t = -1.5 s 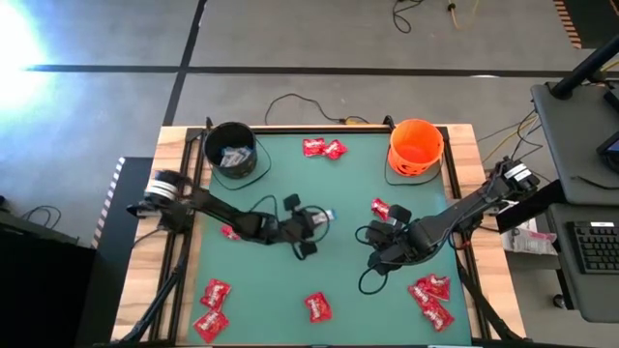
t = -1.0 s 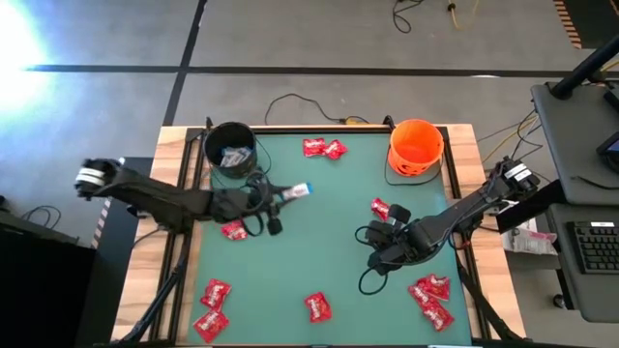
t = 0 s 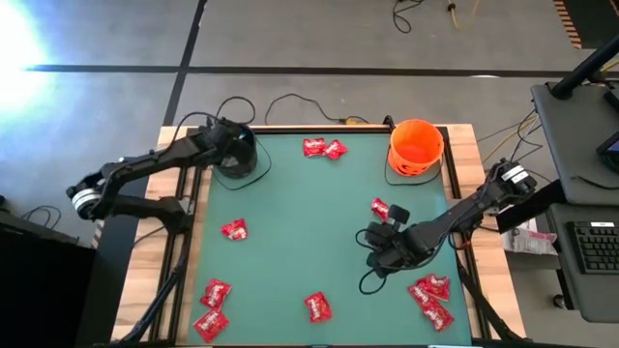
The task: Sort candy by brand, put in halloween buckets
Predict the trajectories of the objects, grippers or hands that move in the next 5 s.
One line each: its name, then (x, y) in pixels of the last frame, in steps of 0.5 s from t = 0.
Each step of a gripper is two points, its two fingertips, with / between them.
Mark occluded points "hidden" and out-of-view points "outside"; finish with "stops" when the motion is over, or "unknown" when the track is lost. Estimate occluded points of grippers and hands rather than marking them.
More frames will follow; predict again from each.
red candy packet: (382, 209) hidden hidden hidden (393, 157) hidden hidden hidden hidden (410, 150) (410, 150)
robot's left gripper: (232, 139)/(238, 141) (223, 147)/(235, 153) (262, 167)/(267, 180) (287, 223)/(285, 242) (296, 229)/(294, 248) (294, 240)/(291, 259) (293, 243)/(290, 261) (290, 243)/(288, 262) (291, 235)/(290, 255) stops
robot's right gripper: (373, 233)/(373, 231) (374, 208)/(382, 202) (372, 208)/(379, 203) (375, 208)/(376, 207) (378, 168)/(379, 167) (405, 145)/(406, 144) (416, 136)/(419, 135) (404, 133)/(415, 129) (354, 145)/(364, 138) (328, 156)/(335, 148) (335, 156)/(337, 154)

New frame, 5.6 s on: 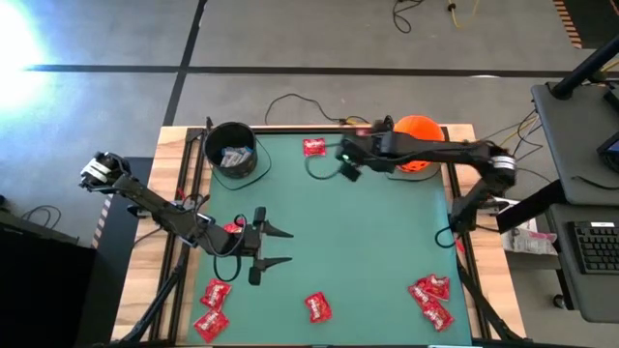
red candy packet: (363, 134) (426, 130) hidden hidden hidden hidden hidden (413, 147) stops
robot's left gripper: (293, 238)/(292, 258) (294, 236)/(293, 256) (293, 239)/(292, 259) (295, 239)/(294, 260) (306, 232)/(308, 253) (301, 219)/(307, 238) (299, 219)/(304, 237) (299, 221)/(304, 239) (299, 225)/(303, 243) (298, 227)/(302, 245) (299, 231)/(301, 250)
robot's right gripper: (360, 145)/(360, 145) (421, 139)/(421, 138) (416, 132)/(417, 131) (412, 133)/(421, 132) (385, 133)/(397, 128) (334, 158)/(342, 149) (314, 155)/(323, 144) (314, 154)/(321, 148) (319, 149)/(320, 149) (344, 173)/(344, 173) (385, 214)/(385, 214)

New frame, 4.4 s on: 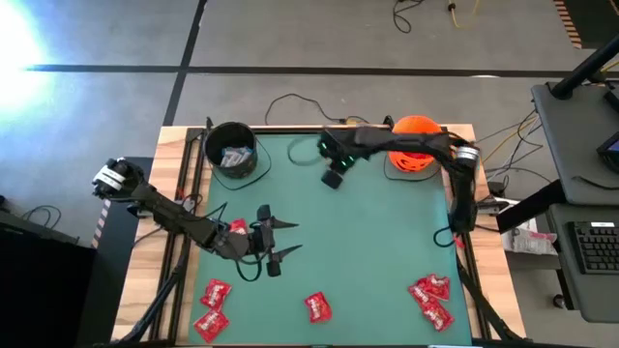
red candy packet: hidden hidden (380, 208) hidden hidden (400, 150) (406, 142) stops
robot's left gripper: (299, 226)/(302, 244) (298, 230)/(301, 248) (300, 234)/(302, 253) (301, 233)/(302, 252) (300, 233)/(302, 252) (301, 233)/(302, 251) (300, 233)/(302, 251) (301, 248)/(301, 266) (306, 248)/(304, 267) (308, 242)/(307, 261) (311, 240)/(309, 260)
robot's right gripper: (335, 166)/(336, 166) (377, 203)/(377, 202) (388, 228)/(389, 226) (378, 218)/(383, 208) (386, 214)/(388, 211) (384, 167)/(385, 166) (411, 137)/(413, 136) (406, 138)/(415, 133) (404, 155)/(417, 145) (405, 255)/(410, 243) (433, 299)/(440, 285)

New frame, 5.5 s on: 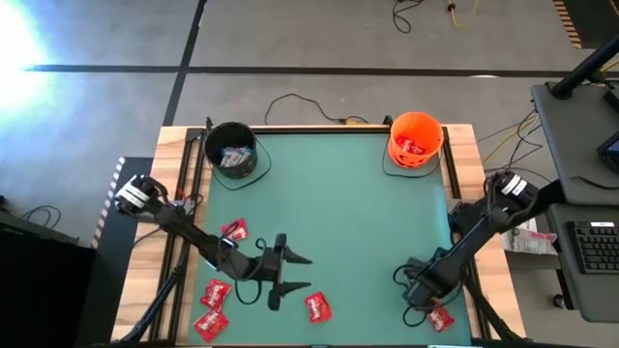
red candy packet: hidden (421, 287) (421, 287) (421, 287) (421, 287) (421, 287) (421, 287) hidden hidden (391, 146) (409, 142)
robot's left gripper: (312, 264)/(311, 284) (312, 253)/(314, 272) (312, 253)/(314, 272) (308, 275)/(306, 295) (305, 282)/(302, 303) (311, 273)/(309, 293) (319, 259)/(317, 279) (318, 260)/(316, 279) (318, 261)/(316, 280) (321, 263)/(319, 283) (339, 281)/(337, 301)
robot's right gripper: (434, 289)/(435, 287) (418, 240)/(420, 237) (415, 150)/(417, 148) (412, 137)/(414, 136) (403, 130)/(417, 124) (400, 235)/(406, 220) (420, 289)/(427, 275) (418, 303)/(423, 295) (399, 273)/(399, 273) (389, 162)/(389, 162) (410, 128)/(411, 128)

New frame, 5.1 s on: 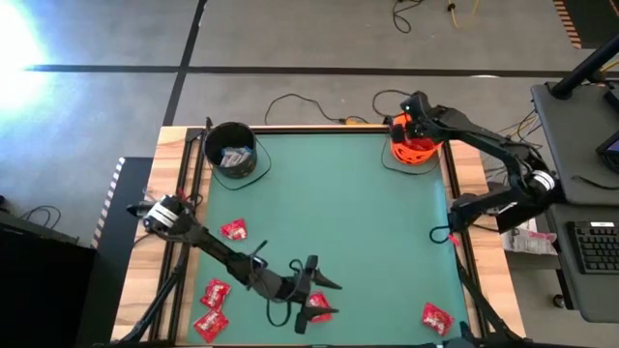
red candy packet: (437, 319) (437, 319) (437, 319) (437, 319) hidden hidden hidden (411, 137) stops
robot's left gripper: (342, 289)/(339, 310) (341, 297)/(338, 319) (335, 283)/(334, 304) (341, 269)/(340, 290) (341, 268)/(341, 288) (322, 272)/(321, 291) (312, 262)/(314, 280) (314, 267)/(316, 286) (309, 283)/(310, 302) (299, 310)/(300, 331) (296, 307)/(299, 328)
robot's right gripper: (411, 128)/(413, 127) (399, 151)/(409, 144) (403, 281)/(404, 272) (434, 331)/(440, 318) (431, 334)/(435, 324) (403, 290)/(403, 289) (402, 153)/(403, 153) (411, 130)/(414, 129) (414, 123)/(425, 120) (415, 123)/(427, 122) (405, 138)/(419, 137)

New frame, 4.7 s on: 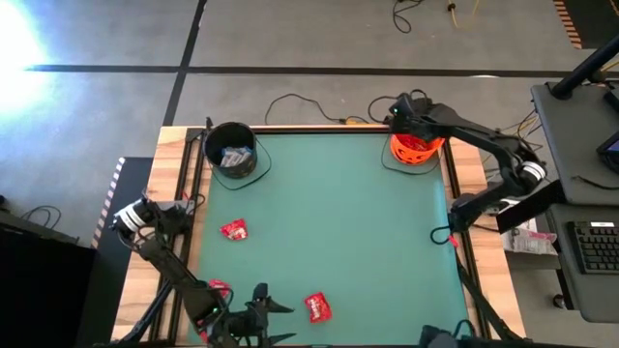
red candy packet: (318, 307) (318, 307) (318, 307) (319, 300) (320, 293) (320, 285) (373, 171) hidden hidden hidden (424, 144)
robot's left gripper: (295, 313)/(296, 334) (297, 309)/(299, 330) (298, 303)/(301, 323) (295, 317)/(297, 338) (296, 319)/(297, 339) (295, 318)/(297, 338) (299, 310)/(301, 330) (306, 305)/(307, 324) (264, 249)/(274, 261) (233, 229)/(247, 235) (235, 223)/(247, 225)
robot's right gripper: (413, 124)/(426, 125) (410, 139)/(424, 138) (386, 173)/(394, 164) (344, 274)/(344, 258) (321, 319)/(318, 299) (321, 283)/(321, 280) (378, 172)/(379, 171) (410, 125)/(415, 124) (405, 132)/(418, 126) (379, 206)/(380, 194) (377, 245)/(375, 231)

